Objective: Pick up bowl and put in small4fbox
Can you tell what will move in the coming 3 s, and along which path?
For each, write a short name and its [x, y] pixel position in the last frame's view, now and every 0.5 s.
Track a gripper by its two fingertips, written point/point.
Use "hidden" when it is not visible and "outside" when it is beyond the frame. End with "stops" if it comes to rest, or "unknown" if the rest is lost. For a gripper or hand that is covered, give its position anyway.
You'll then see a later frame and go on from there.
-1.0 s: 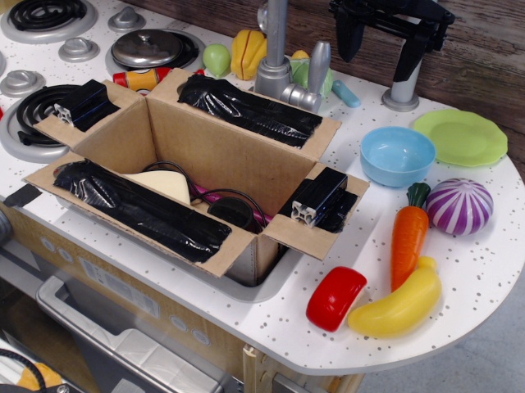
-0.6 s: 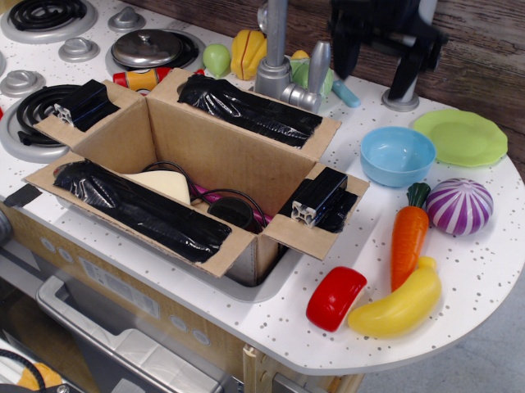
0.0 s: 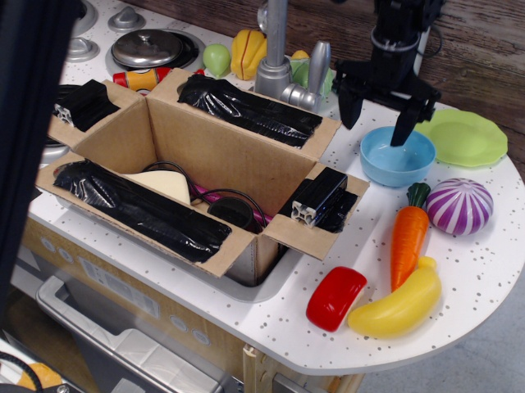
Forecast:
light blue bowl: [398, 156] [398, 155] [400, 150] [395, 113] [307, 81] [230, 115] [187, 186]
black robot gripper: [349, 128]/[396, 146] [345, 138]/[386, 154] [355, 143]/[376, 148] [349, 106]/[367, 107] [262, 70]/[277, 72] [196, 58]/[217, 70] [170, 58]/[206, 83]

